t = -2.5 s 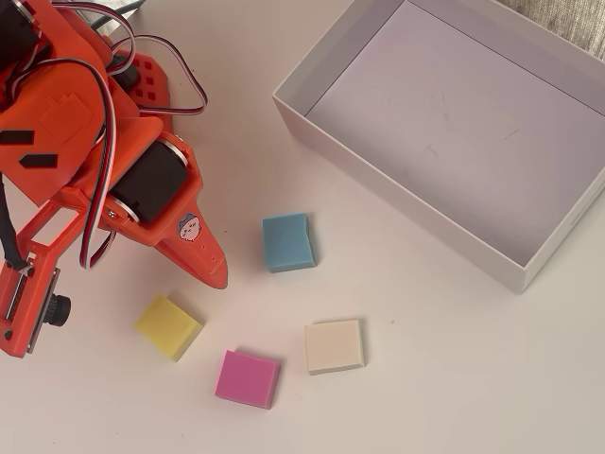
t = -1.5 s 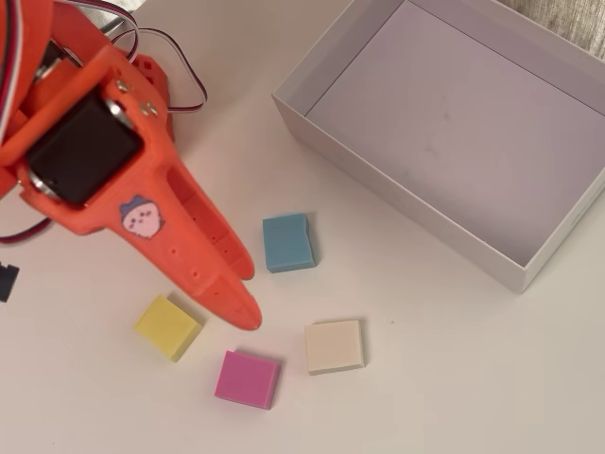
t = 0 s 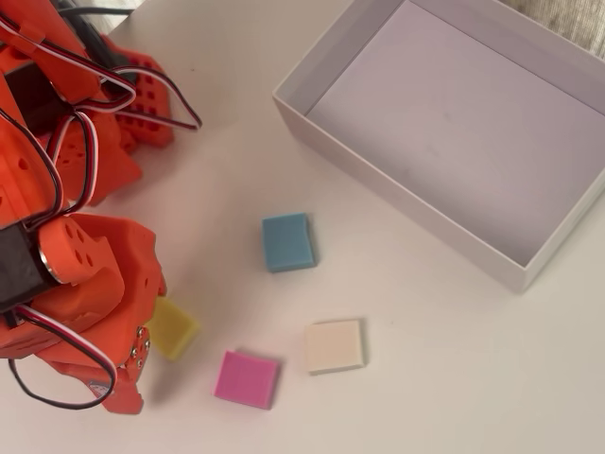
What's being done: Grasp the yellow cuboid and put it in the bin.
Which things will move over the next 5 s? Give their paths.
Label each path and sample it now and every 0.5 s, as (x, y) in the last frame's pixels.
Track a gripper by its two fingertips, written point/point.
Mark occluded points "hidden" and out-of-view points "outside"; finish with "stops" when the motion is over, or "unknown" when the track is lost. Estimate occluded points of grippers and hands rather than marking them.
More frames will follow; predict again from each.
yellow cuboid: (168, 327) (168, 327) (170, 333) (241, 379) (430, 205) (467, 17) (460, 54) (490, 137) (508, 187) stops
orange robot gripper: (135, 410)/(162, 295) (149, 396)/(170, 299) (157, 373)/(175, 309) (246, 408)/(248, 362) (457, 207)/(434, 207) (485, 4)/(448, 27) (470, 30)/(430, 75) (401, 80)/(388, 190) (340, 134)/(342, 263) (290, 196)/(291, 274) (241, 258)/(240, 285)

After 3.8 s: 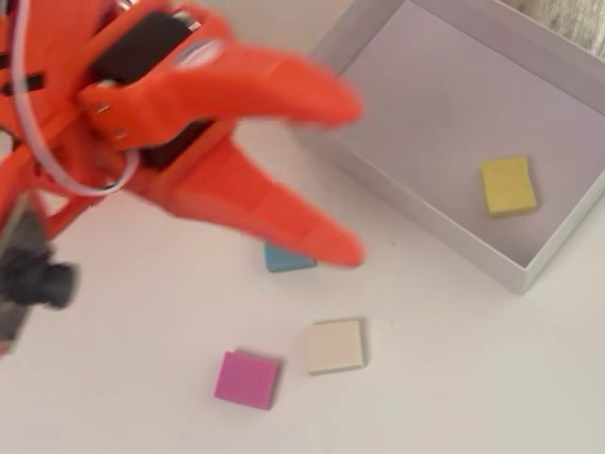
orange robot gripper: (359, 110)/(362, 259) (310, 172)/(311, 270) (261, 233)/(261, 281) (212, 295)/(210, 291) stops

